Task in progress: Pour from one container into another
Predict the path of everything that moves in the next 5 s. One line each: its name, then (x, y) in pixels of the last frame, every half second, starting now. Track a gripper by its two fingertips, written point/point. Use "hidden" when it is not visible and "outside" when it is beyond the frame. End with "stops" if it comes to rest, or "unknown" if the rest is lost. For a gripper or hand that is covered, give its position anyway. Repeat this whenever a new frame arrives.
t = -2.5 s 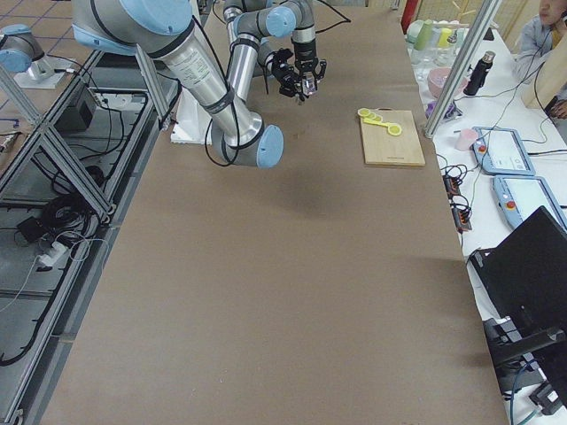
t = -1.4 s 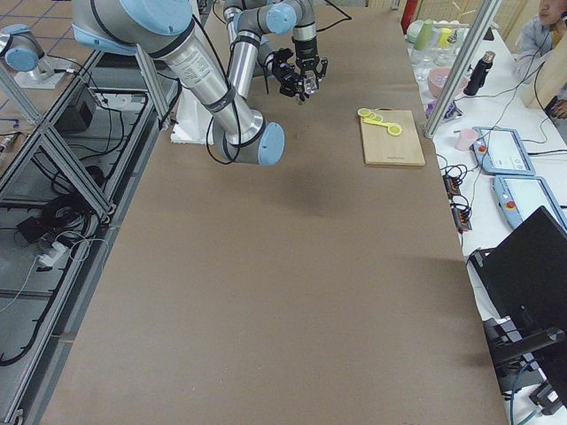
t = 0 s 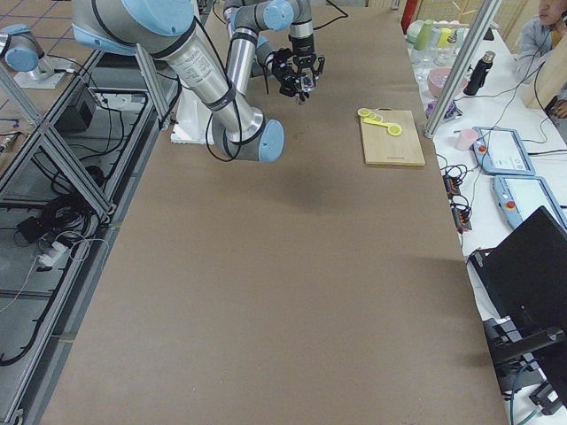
small clear glass cup: (307, 83) (307, 83) (307, 82) (307, 80) (308, 79) (311, 84) (317, 95) (322, 112) (327, 137) (331, 159) hidden
steel jigger: (301, 94) (301, 94) (301, 94) (301, 94) (301, 94) (301, 94) (301, 94) (304, 92) (313, 86) (323, 78) (339, 63)
robot's left gripper: (309, 96)/(305, 99) (309, 96)/(305, 99) (309, 96)/(306, 99) (309, 96)/(305, 99) (309, 96)/(306, 99) (309, 96)/(306, 99) (309, 97)/(306, 99) (310, 96)/(306, 99) (317, 92)/(314, 94) (336, 81)/(333, 84) (360, 60)/(357, 64)
robot's right gripper: (302, 90)/(314, 87) (302, 89)/(314, 87) (302, 89)/(314, 87) (302, 87)/(314, 85) (302, 86)/(314, 84) (305, 89)/(317, 87) (311, 96)/(323, 94) (316, 114)/(330, 112) (319, 143)/(333, 142) (328, 169)/(342, 169) (334, 195)/(348, 195)

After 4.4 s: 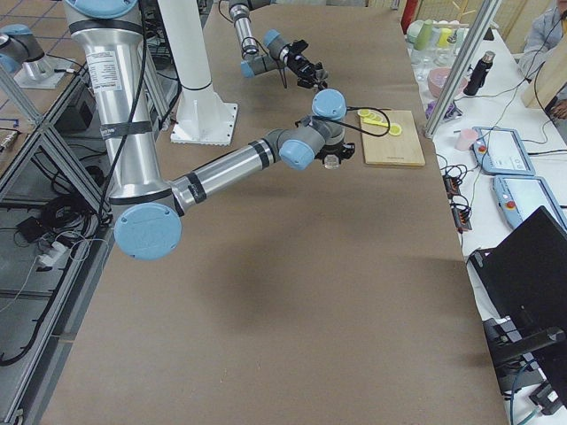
steel jigger: (321, 81) (337, 65) (354, 50) (352, 43) (346, 39) (346, 39) (346, 38) (342, 38) (335, 37) (328, 36) (326, 36)
robot's left gripper: (332, 84)/(328, 87) (357, 64)/(354, 67) (364, 50)/(361, 54) (361, 47)/(359, 50) (352, 42)/(350, 45) (351, 40)/(349, 43) (352, 42)/(349, 44) (347, 44)/(347, 47) (341, 43)/(341, 45) (335, 36)/(335, 38) (331, 33)/(332, 35)
robot's right gripper: (326, 165)/(341, 165) (334, 192)/(348, 192) (331, 207)/(345, 206) (328, 206)/(342, 206) (335, 204)/(348, 207) (333, 203)/(345, 207) (326, 205)/(338, 210) (323, 202)/(335, 207) (322, 204)/(334, 208) (320, 210)/(332, 215) (319, 212)/(331, 217)

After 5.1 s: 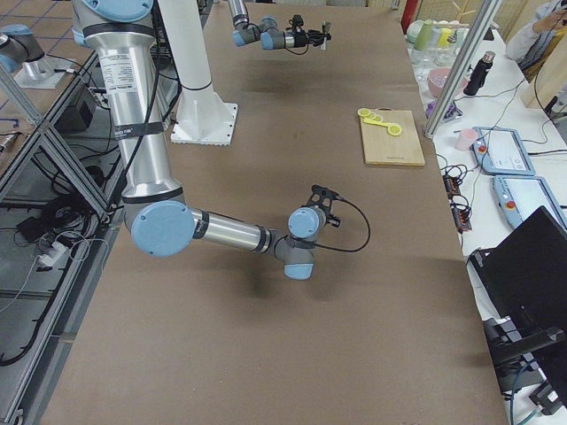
steel jigger: (325, 35) (321, 41) (318, 46) (316, 46) (314, 46) (312, 48) (310, 49) (308, 50) (307, 51) stops
robot's left gripper: (331, 33)/(332, 35) (328, 38)/(329, 39) (323, 43)/(324, 45) (321, 46)/(322, 48) (319, 43)/(320, 45) (317, 45)/(317, 47) (315, 46)/(316, 48) (314, 48)/(314, 50) stops
robot's right gripper: (320, 210)/(332, 215) (327, 193)/(339, 197) (327, 185)/(338, 189) (325, 187)/(336, 191) (324, 187)/(335, 191) (319, 186)/(339, 193) (321, 182)/(342, 189) (330, 177)/(352, 187) (340, 194)/(359, 208) (347, 225)/(362, 243) (337, 248)/(345, 273)

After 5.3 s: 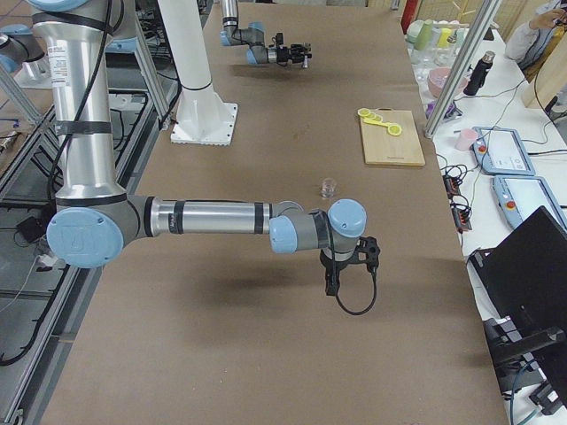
robot's left gripper: (312, 47)/(313, 53) (309, 44)/(311, 53) (307, 43)/(308, 53) (306, 42)/(306, 52) (305, 39)/(304, 48) (305, 35)/(304, 44) (305, 31)/(304, 41) (304, 31)/(303, 40) (304, 35)/(303, 46) (305, 42)/(306, 54) (315, 48)/(318, 61)
robot's right gripper: (329, 260)/(330, 288) (317, 277)/(309, 307) (307, 287)/(301, 319) (299, 284)/(297, 316) (295, 285)/(295, 317) stops

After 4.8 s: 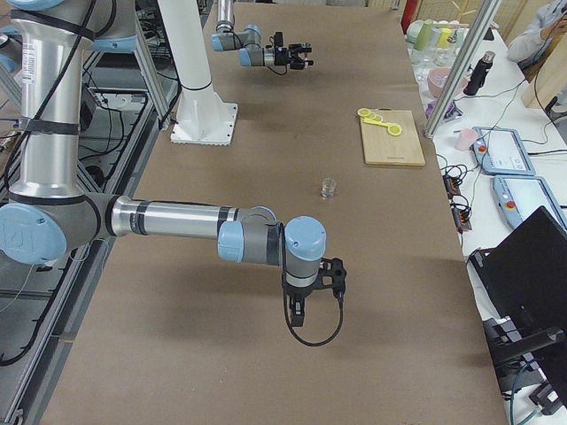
robot's left gripper: (311, 48)/(313, 60) (325, 46)/(329, 59) (339, 43)/(343, 54) (354, 35)/(353, 49) (362, 26)/(354, 43) (345, 26)/(334, 38) (335, 17)/(325, 28) (330, 6)/(324, 15) outside/(316, 4) outside outside
robot's right gripper: (295, 288)/(296, 320) (295, 288)/(295, 320) (294, 288)/(295, 320) (295, 288)/(295, 320) (294, 288)/(295, 321) (295, 289)/(295, 321) (300, 284)/(301, 316) (305, 281)/(308, 312) stops

